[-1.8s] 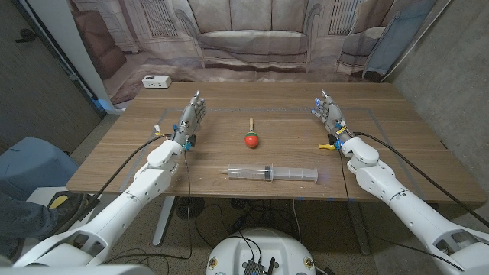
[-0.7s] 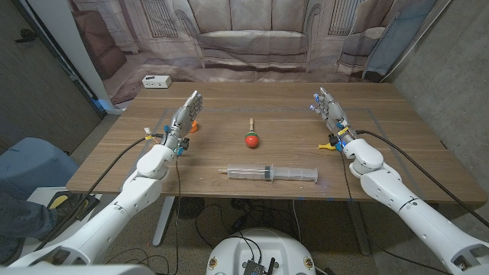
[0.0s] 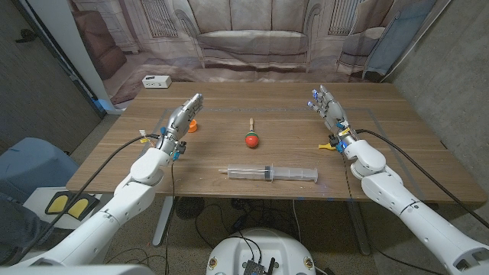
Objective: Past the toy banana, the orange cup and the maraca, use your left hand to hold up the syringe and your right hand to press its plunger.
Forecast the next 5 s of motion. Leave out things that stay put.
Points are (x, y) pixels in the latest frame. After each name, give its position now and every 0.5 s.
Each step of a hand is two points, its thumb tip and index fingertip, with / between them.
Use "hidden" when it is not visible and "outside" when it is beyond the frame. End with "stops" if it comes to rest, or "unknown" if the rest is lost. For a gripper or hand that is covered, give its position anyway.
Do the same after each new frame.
left robot hand: (199, 94)/(202, 96) (202, 95)/(202, 93) (210, 101)/(209, 95) (217, 108)/(215, 99) (219, 118)/(217, 105) (222, 128)/(219, 112) (228, 137)/(223, 118) (235, 146)/(228, 124) (240, 152)/(234, 128) (241, 157)/(238, 130) (243, 163)/(242, 132)
right robot hand: (322, 86)/(314, 92) (326, 87)/(316, 92) (331, 88)/(320, 92) (334, 89)/(322, 92) (332, 87)/(321, 92) (329, 87)/(318, 92) (330, 89)/(318, 93) (334, 89)/(320, 93) (338, 90)/(323, 94) (342, 92)/(327, 95) (347, 93)/(331, 96)

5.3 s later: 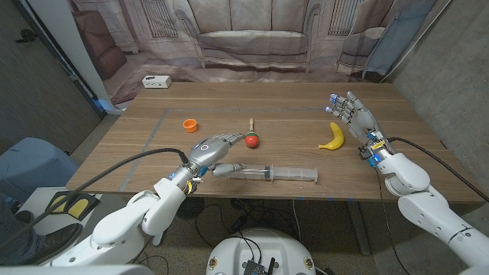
left robot hand: (244, 167)/(245, 135) (244, 171)/(248, 142) (243, 175)/(249, 148) (243, 176)/(250, 151) (245, 177)/(252, 153) (247, 179)/(255, 156) (248, 180)/(256, 157) (248, 181)/(257, 158) (250, 183)/(259, 160) stops
right robot hand: (349, 92)/(332, 96) (351, 93)/(334, 97) (353, 93)/(335, 97) (354, 94)/(336, 98) (355, 94)/(337, 99) (356, 95)/(337, 99) (356, 94)/(338, 98) (357, 92)/(339, 96) (358, 94)/(340, 98) (361, 96)/(342, 99) (362, 96)/(343, 100)

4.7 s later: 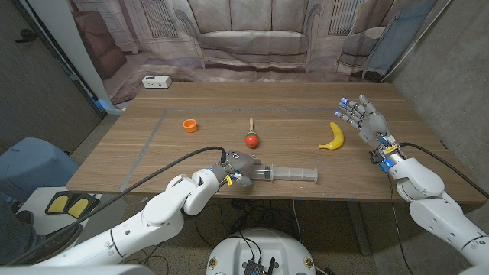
large clear plastic syringe: (270, 173) (271, 173) (271, 173) (269, 171) (265, 170) (263, 165) (262, 158) (259, 148) (256, 138) (254, 125) (253, 117)
left robot hand: (251, 183)/(260, 163) (253, 181)/(260, 164) (252, 179)/(261, 164) (250, 178)/(259, 162) (246, 177)/(257, 160) (245, 171)/(256, 155) (244, 165)/(255, 149) (241, 156)/(251, 140) (239, 147)/(248, 130) (237, 137)/(245, 118) (236, 130)/(243, 112)
right robot hand: (361, 96)/(342, 100) (363, 96)/(344, 100) (360, 97)/(342, 101) (360, 96)/(342, 101) (361, 94)/(343, 99) (363, 92)/(345, 97) (364, 90)/(346, 95) (364, 88)/(346, 92) (364, 85)/(346, 88) (362, 80)/(345, 83) (353, 81)/(343, 78)

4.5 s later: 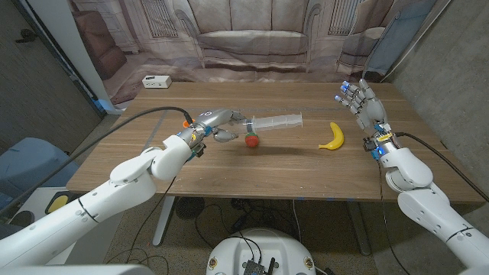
large clear plastic syringe: (254, 125) (253, 117) (252, 109) (251, 102) (249, 97) (248, 92) (252, 89) (257, 87) (260, 85) stops
left robot hand: (237, 137)/(245, 118) (236, 130)/(243, 112) (235, 123)/(241, 105) (234, 117)/(238, 98) (234, 114)/(237, 94) (235, 109)/(237, 90) (238, 105)/(240, 86) (241, 103)/(244, 82) (244, 101)/(247, 81) stops
right robot hand: (362, 80)/(345, 83) (353, 81)/(343, 78) (344, 81)/(341, 73) (335, 82)/(339, 67) (335, 76)/(339, 61) (335, 71)/(339, 57) (335, 69)/(337, 56) (331, 70)/(331, 58) (326, 73)/(325, 61) (322, 75)/(321, 63) (319, 75)/(318, 63)

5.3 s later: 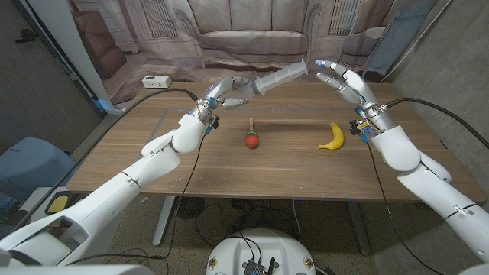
right robot hand: (317, 75)/(316, 62) (315, 75)/(314, 62) (312, 75)/(311, 63) (311, 76)/(309, 64) (310, 76)/(309, 65) (310, 77)/(309, 65) (310, 78)/(309, 66) (310, 78)/(309, 67) (308, 80)/(307, 68) stops

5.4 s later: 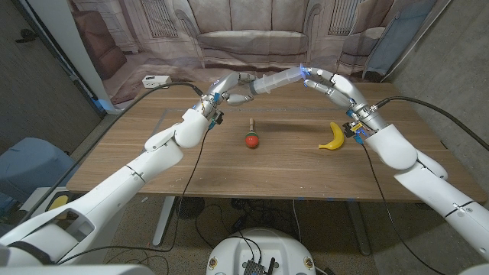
right robot hand: (305, 82)/(303, 70) (302, 84)/(300, 72) (300, 85)/(297, 73) (298, 86)/(296, 75) (297, 86)/(295, 76) (295, 87)/(293, 77) (293, 88)/(290, 78) (291, 89)/(288, 80) (290, 90)/(287, 81) stops

